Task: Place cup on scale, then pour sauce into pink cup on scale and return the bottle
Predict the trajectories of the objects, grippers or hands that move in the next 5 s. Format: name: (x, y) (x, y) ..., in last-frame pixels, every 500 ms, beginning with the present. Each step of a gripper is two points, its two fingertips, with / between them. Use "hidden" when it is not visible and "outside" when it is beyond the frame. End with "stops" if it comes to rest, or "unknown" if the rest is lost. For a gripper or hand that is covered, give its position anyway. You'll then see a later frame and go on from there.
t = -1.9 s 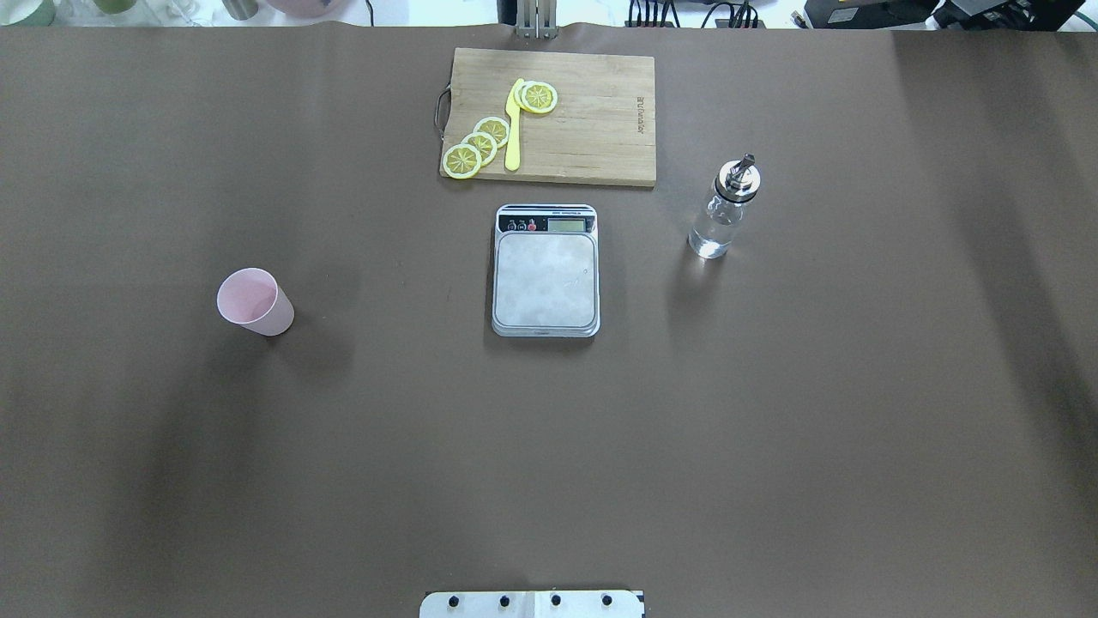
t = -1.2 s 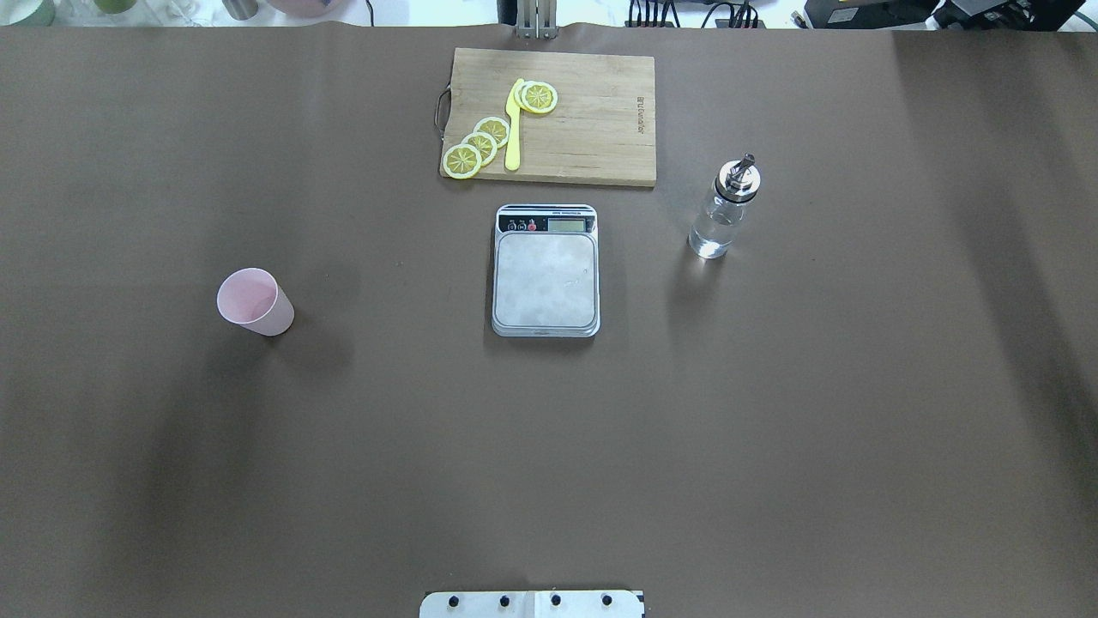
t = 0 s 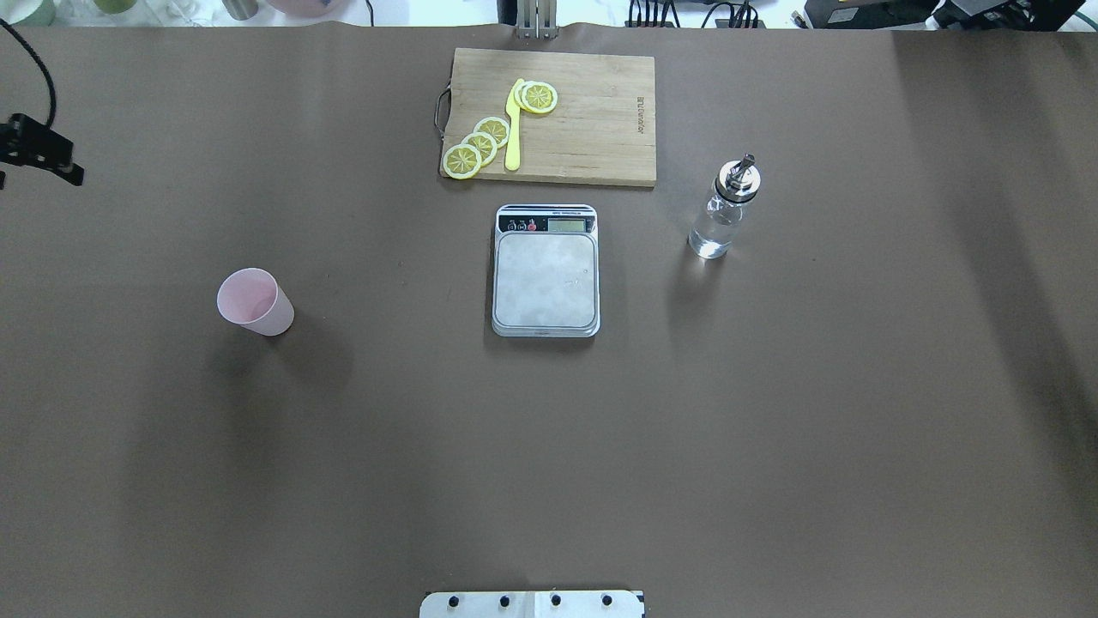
pink cup: (256, 302) (256, 302) (256, 302) (256, 302) (256, 301) (259, 294) (319, 233) (450, 221) (529, 230) (546, 256) (542, 256)
robot's left gripper: outside/(72, 178) (153, 235)/(222, 227) (180, 270)/(248, 264) (178, 298)/(246, 294) (200, 312)/(248, 310) (230, 297)/(232, 297) (287, 233)/(289, 233) (431, 225)/(433, 225) (505, 230)/(507, 230) (518, 265)/(520, 264) (516, 265)/(525, 261)
robot's right gripper: outside outside outside outside outside outside (1088, 105)/outside (1034, 60)/outside (973, 87)/(1051, 78) (922, 132)/(1003, 120) (881, 140)/(962, 120)

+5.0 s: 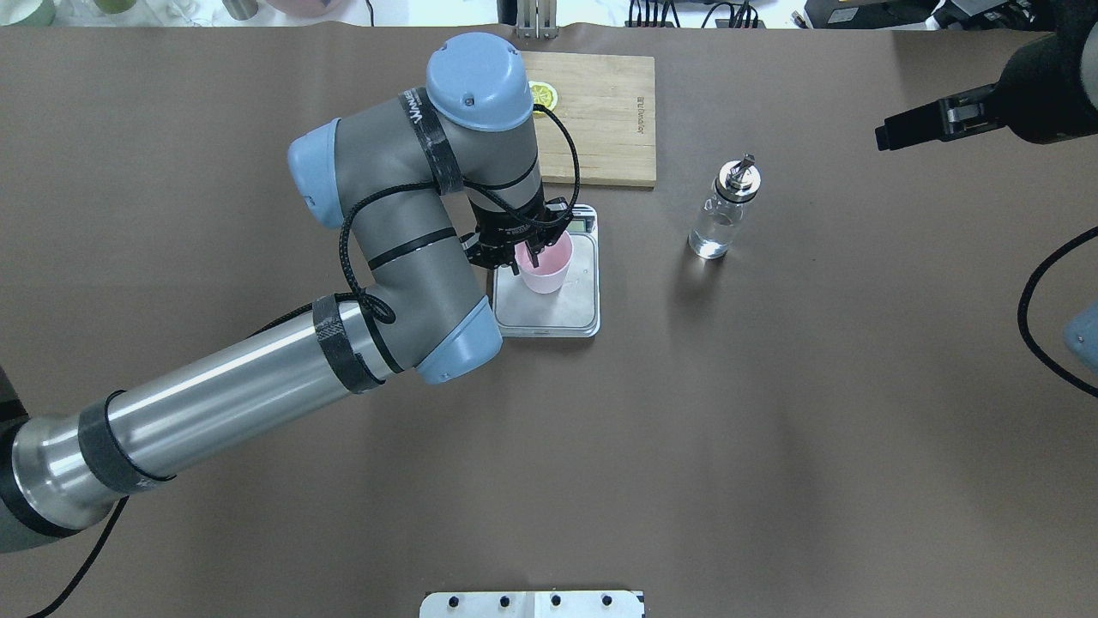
glass sauce bottle with metal spout: (722, 209) (722, 209) (722, 209) (722, 209) (722, 209) (722, 209) (722, 209) (722, 209) (722, 208) (719, 197) (705, 165)
robot's left gripper: (516, 265)/(525, 261) (428, 243)/(493, 219) (348, 214)/(419, 193) (328, 213)/(399, 192) (323, 214)/(394, 193) stops
robot's right gripper: (881, 140)/(962, 120) (852, 145)/(931, 124) (792, 241)/(864, 223) (748, 280)/(812, 264) (723, 274)/(783, 259) (711, 247)/(772, 230) (705, 224)/(765, 207) (700, 215)/(760, 200) (696, 214)/(753, 199) (695, 203)/(737, 192) (687, 161)/(732, 146)

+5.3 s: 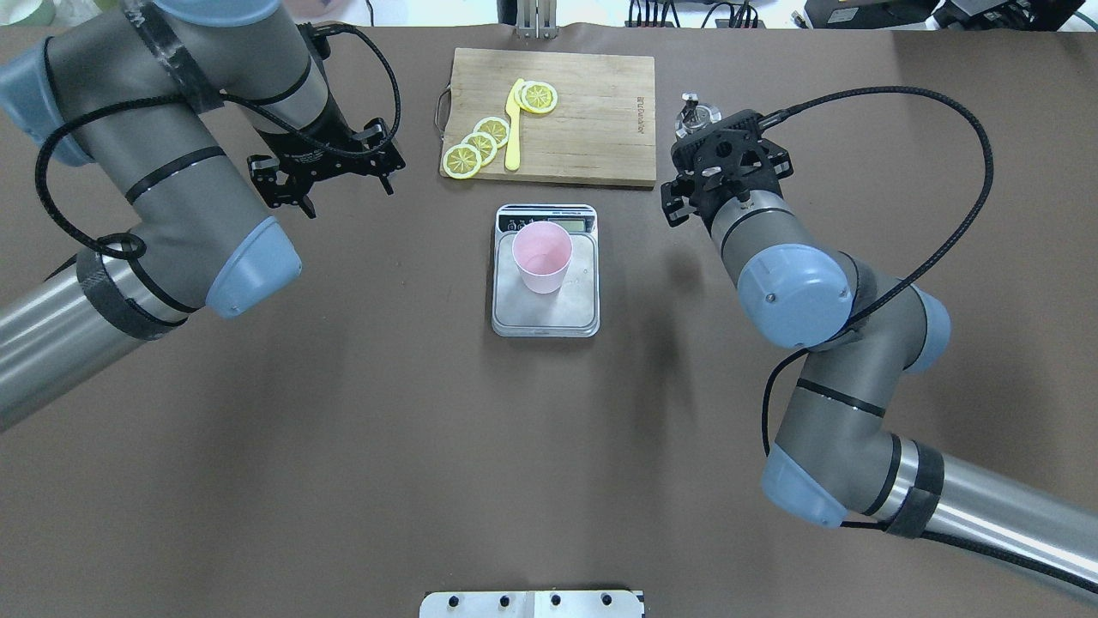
glass sauce bottle with metal spout: (697, 148) (693, 187) (688, 207) (677, 191) (668, 185) (665, 186) (672, 185) (683, 183) (694, 180) (758, 198) (758, 230)
robot's left gripper: (313, 210)/(384, 189) (252, 195)/(325, 183) (211, 195)/(285, 188) (199, 201)/(273, 195) (198, 200)/(271, 194) (197, 199)/(269, 192) (195, 196)/(267, 189) (193, 192)/(265, 185) (197, 186)/(270, 179) stops
robot's right gripper: (680, 170)/(726, 148) (658, 228)/(695, 197) (679, 223)/(700, 188) (663, 204)/(674, 170) (659, 197)/(665, 166) (655, 198)/(659, 169) (650, 201)/(657, 172) (641, 209)/(661, 178) (677, 198)/(718, 169) (736, 221)/(786, 204) (734, 245)/(780, 226)

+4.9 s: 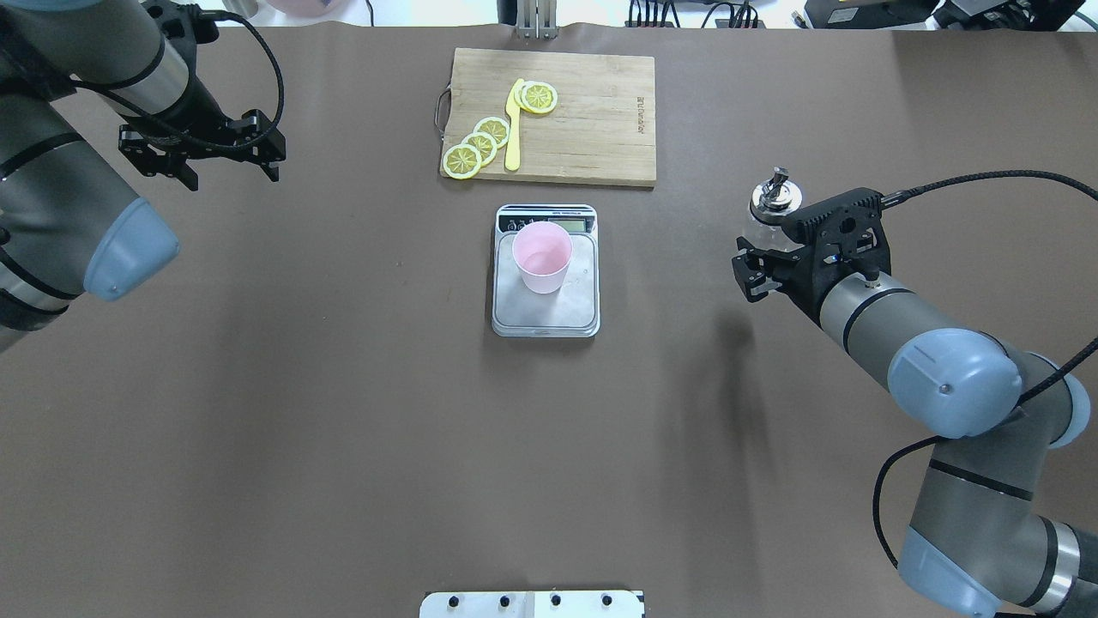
glass sauce bottle with metal spout: (763, 225) (745, 242) (743, 247) (747, 247) (749, 248) (750, 250) (751, 252) (751, 258) stops
robot's right gripper: (740, 242)/(787, 225) (718, 252)/(761, 232) (717, 252)/(758, 231) (724, 254)/(764, 233) (726, 256)/(766, 236) (727, 259)/(767, 239) (728, 259)/(768, 239) (730, 263)/(769, 243) (728, 266)/(765, 246) (727, 267)/(766, 247) (741, 282)/(795, 253)

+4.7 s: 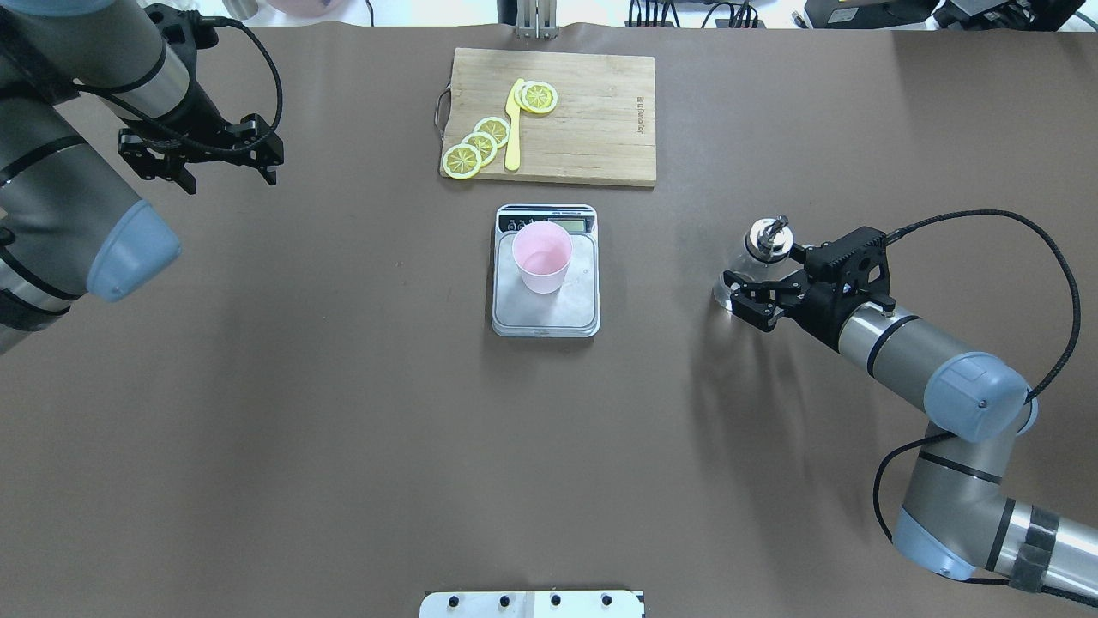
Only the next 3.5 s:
robot's left gripper: (196, 186)/(270, 179) (197, 186)/(271, 179) (209, 187)/(283, 178) (244, 185)/(318, 174) (66, 127)/(147, 133) outside outside outside
robot's right gripper: (725, 275)/(779, 246) (759, 295)/(813, 269) (790, 327)/(841, 300) (907, 250)/(959, 233) (1085, 225)/outside outside outside outside

